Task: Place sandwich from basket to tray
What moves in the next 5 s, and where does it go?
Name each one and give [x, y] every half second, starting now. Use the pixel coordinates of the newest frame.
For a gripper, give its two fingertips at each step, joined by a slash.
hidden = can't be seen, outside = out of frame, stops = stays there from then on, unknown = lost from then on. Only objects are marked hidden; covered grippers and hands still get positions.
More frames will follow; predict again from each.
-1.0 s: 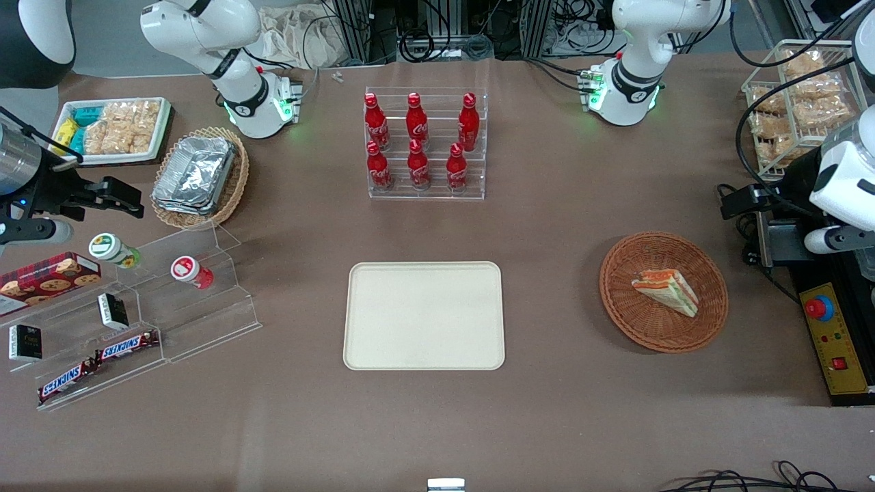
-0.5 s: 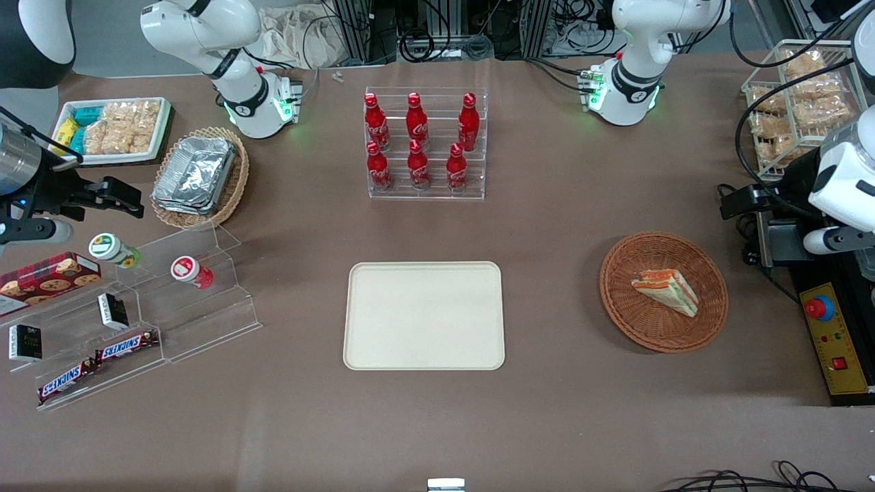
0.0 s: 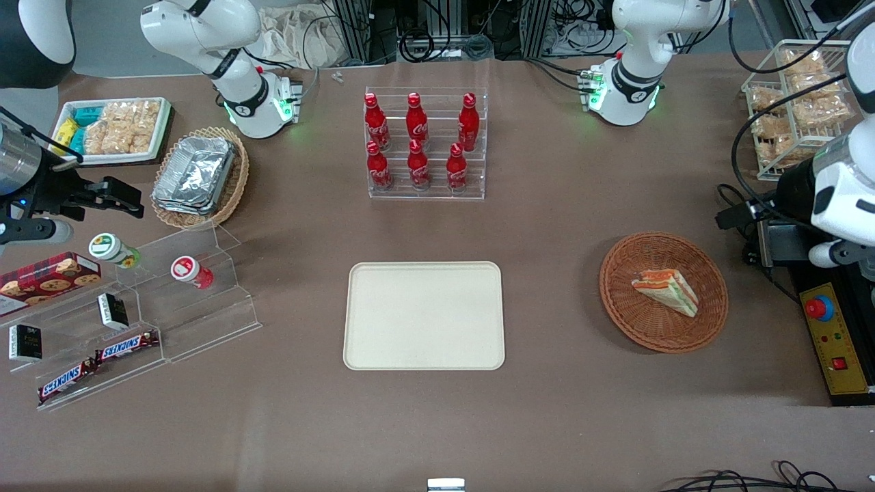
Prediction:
triangular sandwich: [667, 291] [667, 291] [667, 291] [667, 291] [673, 290] [676, 281] [626, 271] [535, 278] [488, 300] stops
gripper: [724, 233]/[773, 215] [695, 274]/[730, 246] [673, 294]/[696, 262] [673, 299]/[689, 267] [670, 297]/[680, 275] [695, 284]/[701, 277] [621, 263]/[628, 260] [521, 256]/[529, 256] [481, 284]/[487, 284] [483, 301]/[495, 301] [474, 316]/[513, 310]

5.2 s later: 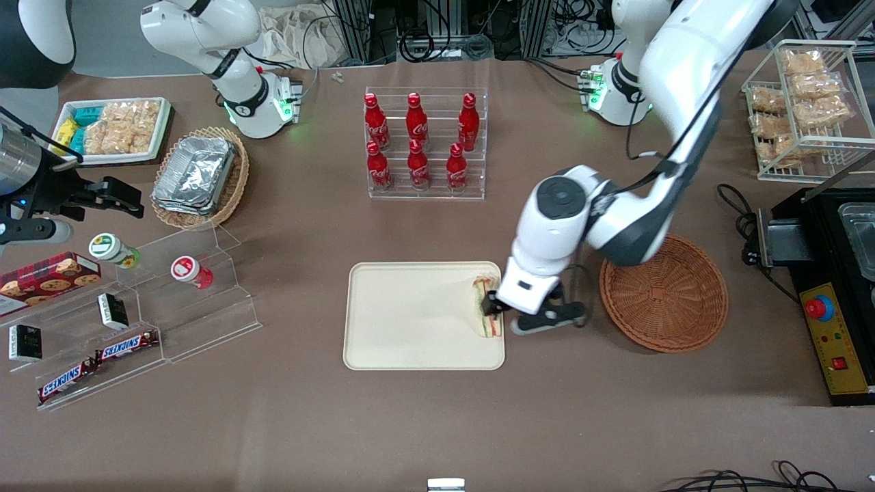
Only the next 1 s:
gripper: [499, 326]/[539, 315] [597, 301]/[643, 288] [693, 216]/[744, 202]

